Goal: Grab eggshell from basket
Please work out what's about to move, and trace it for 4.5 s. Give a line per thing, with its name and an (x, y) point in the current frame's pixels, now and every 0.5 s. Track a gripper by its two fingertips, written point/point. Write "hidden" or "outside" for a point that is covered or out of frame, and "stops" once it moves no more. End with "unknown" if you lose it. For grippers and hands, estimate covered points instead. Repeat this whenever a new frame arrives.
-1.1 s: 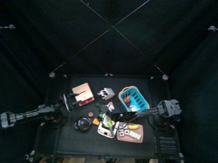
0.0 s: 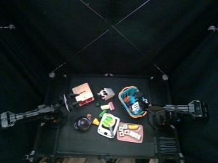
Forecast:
robot's right gripper: (129, 104)/(135, 101) (128, 107)/(134, 105) (128, 109)/(134, 107) (128, 109)/(134, 107) (129, 109)/(132, 108) (128, 108)/(131, 107) (129, 110)/(133, 108) (129, 111)/(133, 109) (129, 111)/(133, 110) (129, 111)/(132, 110)

